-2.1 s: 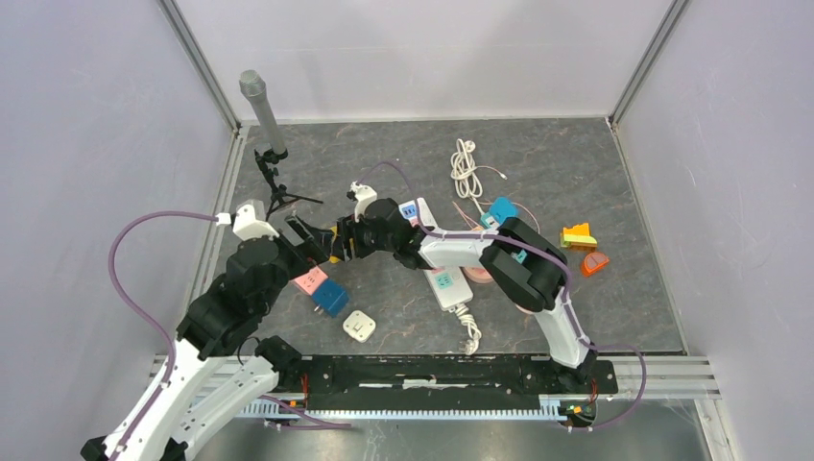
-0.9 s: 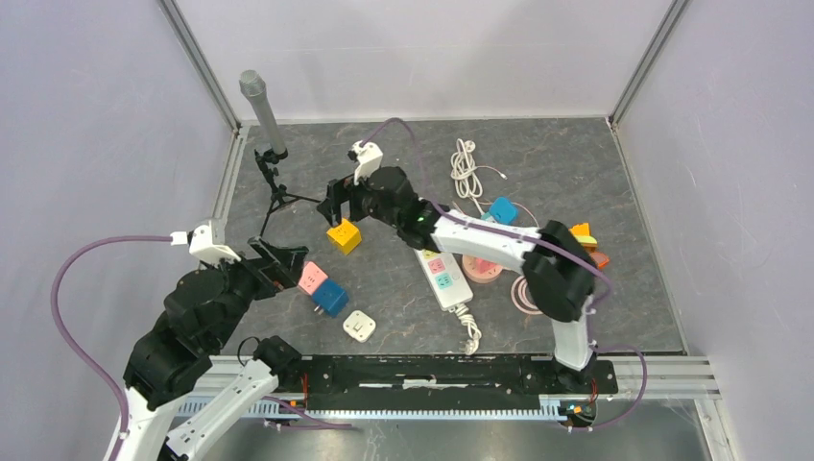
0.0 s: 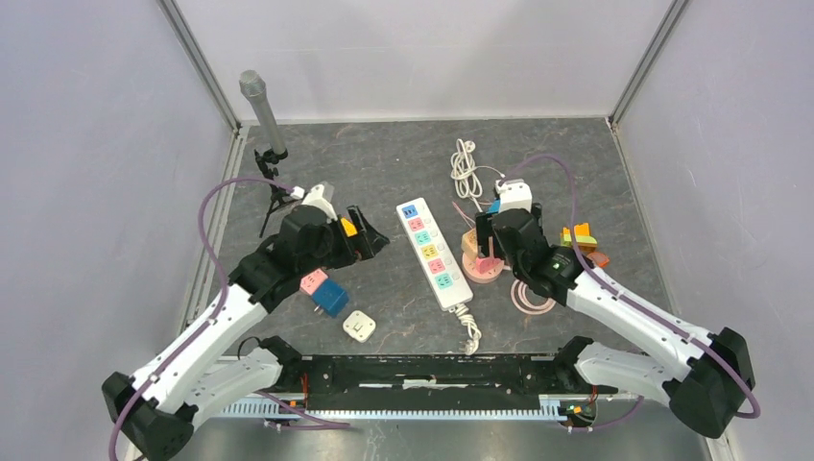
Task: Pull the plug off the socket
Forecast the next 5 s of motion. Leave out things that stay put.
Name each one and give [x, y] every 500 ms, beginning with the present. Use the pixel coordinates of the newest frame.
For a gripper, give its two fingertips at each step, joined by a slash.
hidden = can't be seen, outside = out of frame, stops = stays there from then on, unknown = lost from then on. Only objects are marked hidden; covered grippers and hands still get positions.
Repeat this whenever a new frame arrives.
round pink socket: [481, 264] [481, 264] [481, 264] [477, 261] [472, 255] stops
tan cube adapter: [474, 243] [474, 243] [474, 243] [472, 240] [468, 233] [465, 229] stops
bright pink flat plug: [485, 264] [485, 264] [485, 264] [481, 260] [476, 253] [473, 249] [476, 252] stops
robot's left gripper: [358, 249]/[387, 240] [383, 252]/[412, 246] [390, 259]/[418, 254] [404, 250]/[432, 245] [411, 249]/[437, 242] [434, 252]/[452, 244] [453, 254]/[466, 248] [457, 255]/[467, 249] stops
robot's right gripper: [482, 235]/[517, 229] [477, 242]/[498, 233] [474, 249]/[493, 237] [476, 249]/[491, 240] [464, 233]/[480, 228] [466, 235]/[482, 230] [469, 243]/[485, 238] stops

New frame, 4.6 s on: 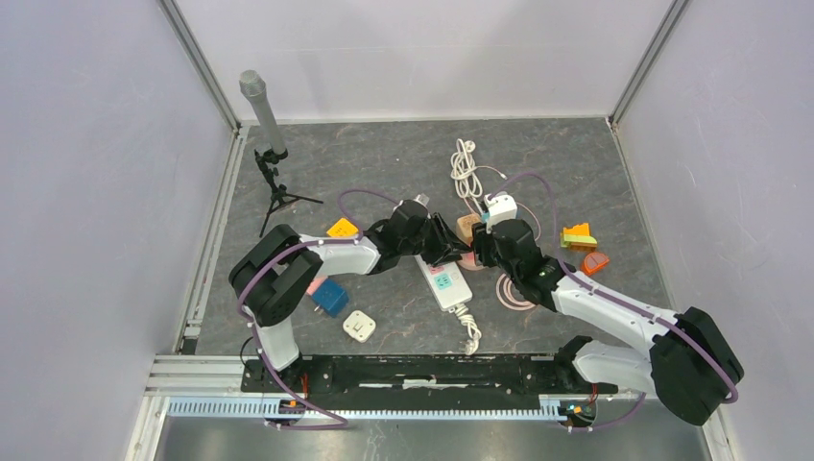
white power strip: [434, 253] [434, 253] [434, 253] [434, 253] [434, 253] [433, 254] [430, 255] [423, 259] [418, 261] [418, 262] [412, 265]
round pink socket: [474, 252] [474, 252] [473, 250] [474, 248] [475, 247] [473, 248] [465, 248] [456, 247] [453, 247] stops
tan cube adapter: [469, 227] [469, 226] [468, 225] [467, 223] [470, 223] [468, 224] [462, 224] [454, 222] [451, 222] [449, 223] [443, 224]
bright pink flat plug: [480, 252] [479, 251] [477, 248] [477, 246] [478, 245] [476, 246] [468, 245] [458, 243] [454, 243] stops
robot's left gripper: [462, 256]/[469, 249] [461, 255]/[469, 248] [456, 260]/[465, 254] [455, 257]/[464, 251] [455, 246]/[465, 241] [452, 245]/[462, 239] [447, 248]/[456, 241] [439, 240]/[447, 232] [442, 243]/[450, 236] [440, 245]/[448, 238] [433, 250]/[441, 243]
robot's right gripper: [471, 243]/[486, 239] [471, 242]/[487, 238] [471, 237]/[486, 231] [471, 234]/[487, 228] [470, 226]/[491, 220] [469, 231]/[485, 227] [460, 231]/[477, 229] [453, 229]/[469, 228] [450, 229]/[466, 227] [448, 230]/[464, 228] [442, 237]/[458, 231]

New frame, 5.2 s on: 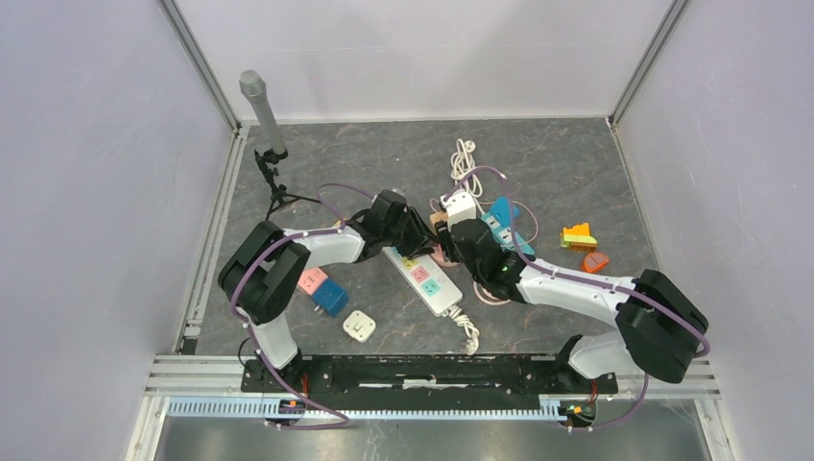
robot's left gripper: [433, 250]/[441, 244] [428, 249]/[437, 244] [428, 242]/[441, 250] [440, 236]/[448, 247] [446, 242]/[447, 245] [447, 245]/[449, 248] [444, 246]/[446, 250] [443, 248]/[445, 252] [444, 248]/[446, 252] [455, 231]/[466, 257] [444, 219]/[458, 246]
robot's right gripper: [442, 236]/[458, 230] [446, 231]/[462, 227] [445, 231]/[460, 227] [445, 230]/[460, 227] [443, 231]/[458, 227] [446, 236]/[461, 231] [444, 236]/[459, 231] [445, 231]/[460, 226] [461, 203]/[478, 200] [527, 198]/[545, 200] [557, 207]/[572, 212]

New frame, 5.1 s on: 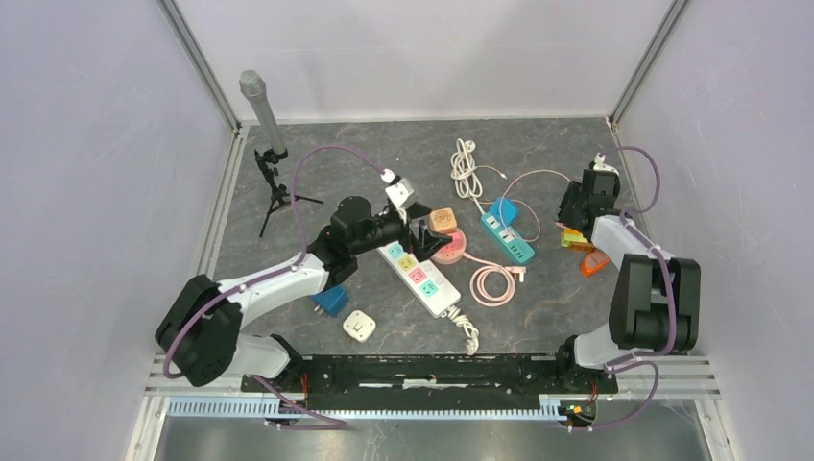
blue plug adapter: [504, 211] [504, 211] [504, 211] [504, 211] [505, 211] [521, 214] [525, 215] [526, 215] [527, 213] [529, 209] [548, 202]
teal power strip: [507, 237] [507, 237] [507, 237] [507, 237] [506, 239] [521, 245] stops
robot's left gripper: [432, 211]/[451, 236] [401, 200]/[428, 211] [366, 197]/[394, 193] [403, 203]/[429, 204] [472, 214]/[491, 214] [505, 218]/[514, 218] [502, 231]/[514, 229] stops
robot's right gripper: [558, 215]/[573, 221] [546, 212]/[572, 223] [537, 189]/[566, 194] [499, 208]/[522, 209] [509, 213]/[509, 213] [528, 218]/[530, 218] [528, 218]/[532, 218] [527, 218]/[532, 219] [526, 217]/[530, 217] [526, 213]/[530, 214] [547, 203]/[552, 205]

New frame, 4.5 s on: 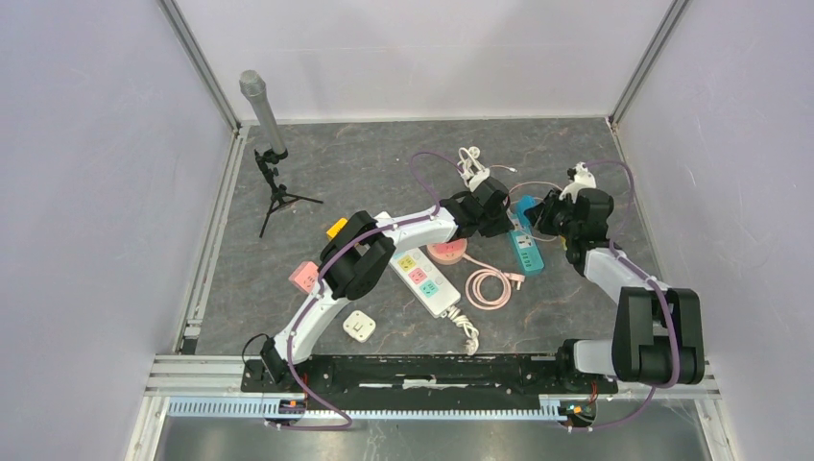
blue plug adapter: [529, 209] [549, 201] [544, 211] stops
robot's left gripper: [509, 230]/[512, 229] [505, 234]/[516, 233] [485, 204]/[512, 204] [413, 205]/[443, 203] [384, 230]/[412, 226] [382, 231]/[408, 224] [395, 236]/[420, 227] [409, 228]/[432, 219] [420, 229]/[440, 220] [424, 233]/[440, 225] [431, 240]/[448, 233]
robot's right gripper: [527, 212]/[531, 213] [547, 204]/[552, 206] [536, 213]/[552, 218] [537, 202]/[562, 210] [495, 199]/[521, 198] [448, 234]/[479, 227] [432, 241]/[463, 230] [440, 244]/[463, 235] [443, 250]/[465, 238] stops

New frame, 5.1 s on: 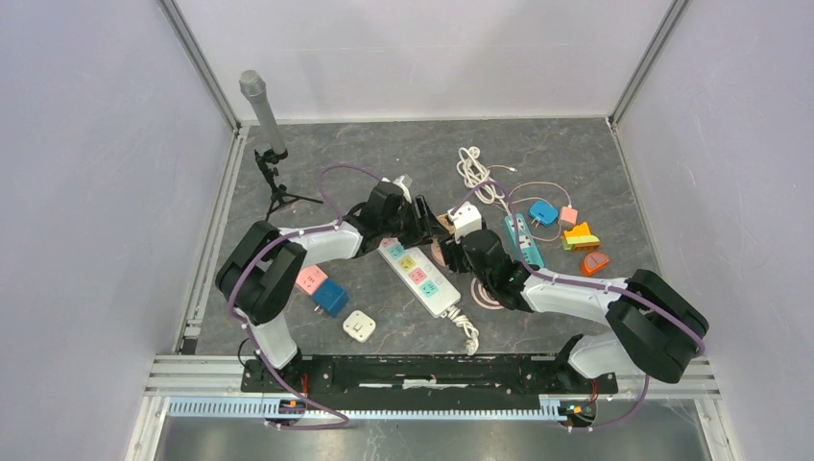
bright pink flat plug: hidden hidden hidden hidden [453, 238] hidden hidden [487, 248] [487, 248] hidden hidden
robot's left gripper: [433, 240]/[448, 234] [436, 241]/[447, 236] [431, 250]/[440, 247] [429, 253]/[438, 250] [427, 252]/[435, 250] [424, 250]/[436, 249] [419, 236]/[434, 234] [411, 240]/[429, 237] [413, 245]/[428, 243] stops
robot's right gripper: [443, 250]/[465, 239] [443, 249]/[466, 239] [445, 246]/[467, 234] [443, 244]/[465, 233] [438, 216]/[461, 208] [476, 210]/[502, 207] [480, 247]/[503, 242] [471, 239]/[502, 232] [440, 236]/[471, 225] [433, 231]/[460, 222] [437, 226]/[458, 221]

